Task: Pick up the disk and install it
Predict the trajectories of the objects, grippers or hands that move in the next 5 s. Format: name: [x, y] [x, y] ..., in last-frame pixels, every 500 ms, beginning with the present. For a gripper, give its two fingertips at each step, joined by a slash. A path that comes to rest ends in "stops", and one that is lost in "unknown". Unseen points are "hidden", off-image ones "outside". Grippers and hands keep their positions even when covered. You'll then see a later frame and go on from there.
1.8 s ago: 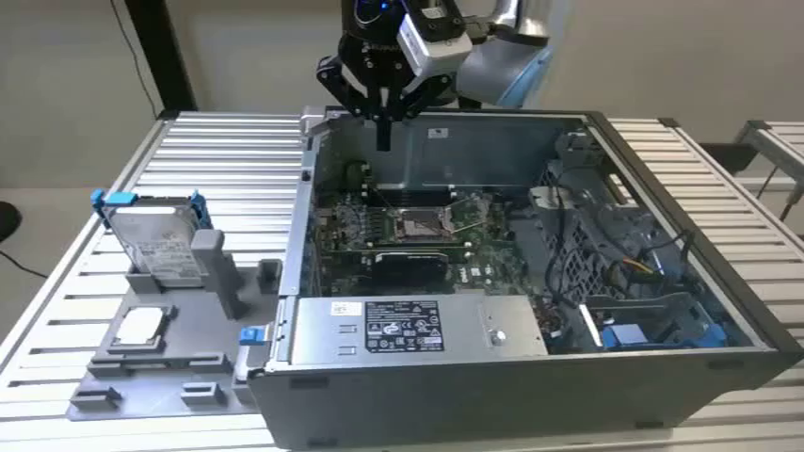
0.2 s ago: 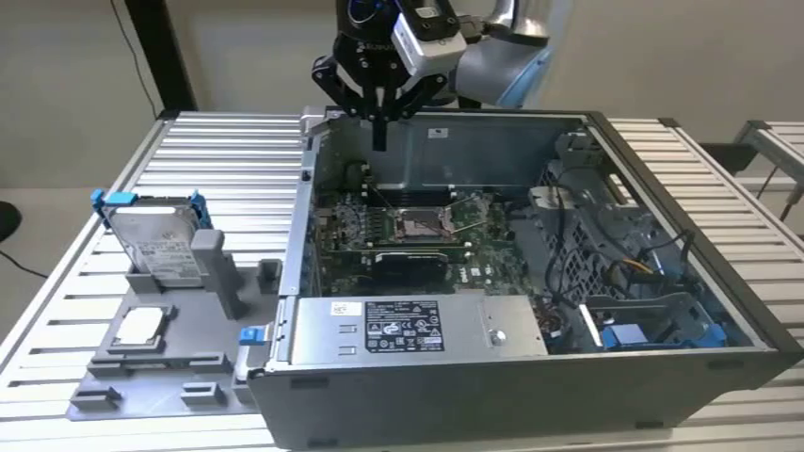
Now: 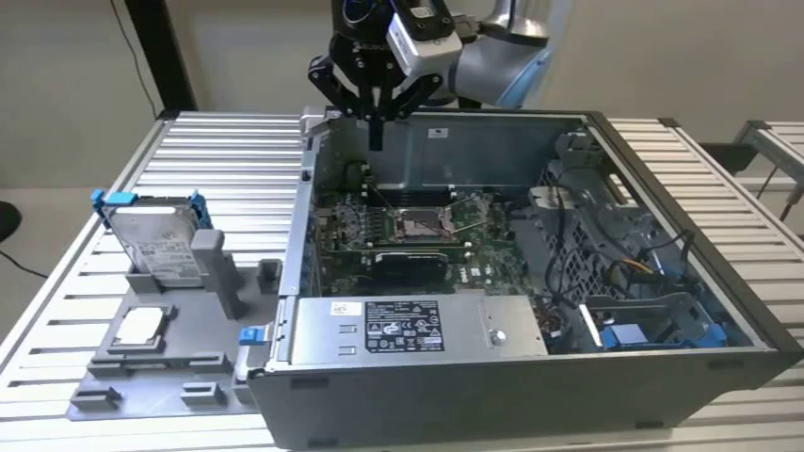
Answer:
gripper: [375, 146]/[375, 146] [364, 146]/[364, 146] [352, 146]/[352, 146] [337, 146]/[337, 146] [324, 146]/[324, 146] [309, 146]/[309, 146] [292, 146]/[292, 146] [276, 146]/[276, 146] [260, 147]/[260, 147] [242, 148]/[242, 148] [224, 149]/[224, 149]

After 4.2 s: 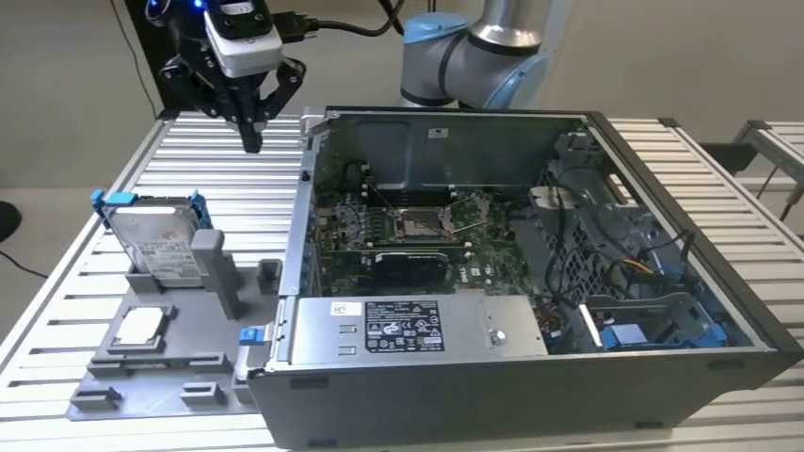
gripper: [252, 148]/[252, 148] [235, 148]/[235, 148] [217, 149]/[217, 149] [201, 150]/[201, 150] [186, 151]/[186, 151] [176, 153]/[176, 153] [166, 153]/[166, 153] [151, 154]/[151, 154] [135, 155]/[135, 155] [119, 155]/[119, 155] [102, 156]/[102, 156]

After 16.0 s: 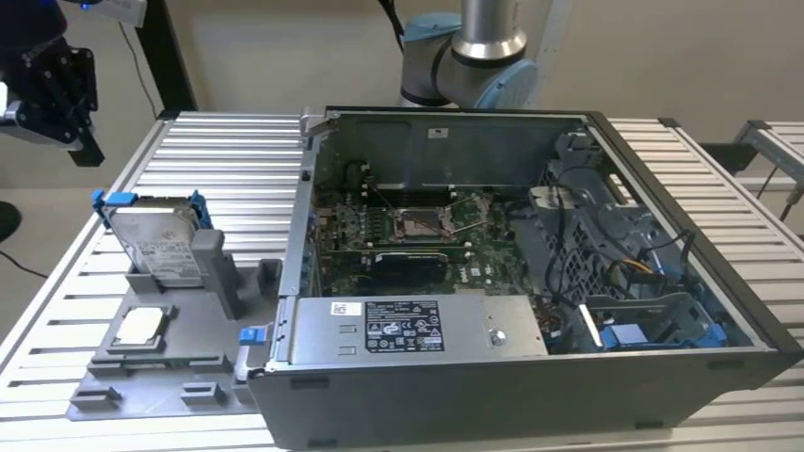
gripper: [89, 162]/[89, 162] [89, 162]/[89, 162] [88, 162]/[88, 162] [88, 162]/[88, 162] [99, 127]/[63, 180] [99, 127]/[63, 180] [99, 127]/[63, 180] [99, 128]/[63, 181] [102, 132]/[67, 185] [108, 139]/[74, 193] [114, 146]/[82, 200]

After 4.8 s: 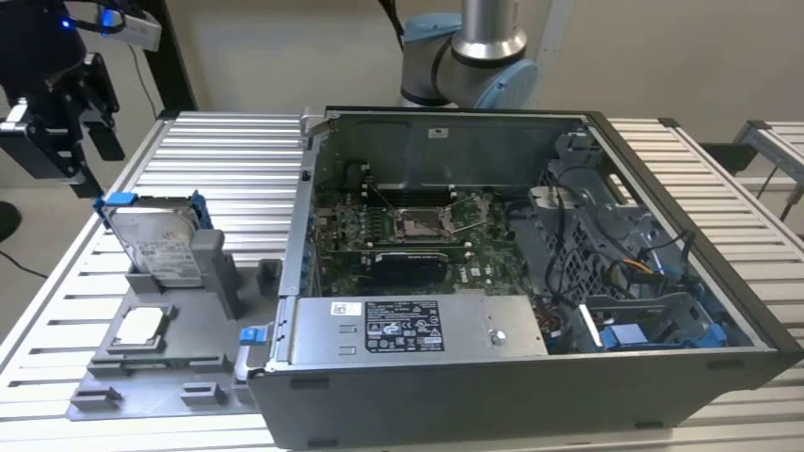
gripper: [112, 144]/[79, 197] [117, 151]/[87, 204] [121, 157]/[91, 211] [123, 164]/[94, 217] [126, 170]/[98, 224] [129, 176]/[103, 229] [132, 178]/[108, 231] [136, 183]/[112, 235] [140, 187]/[117, 239] stops

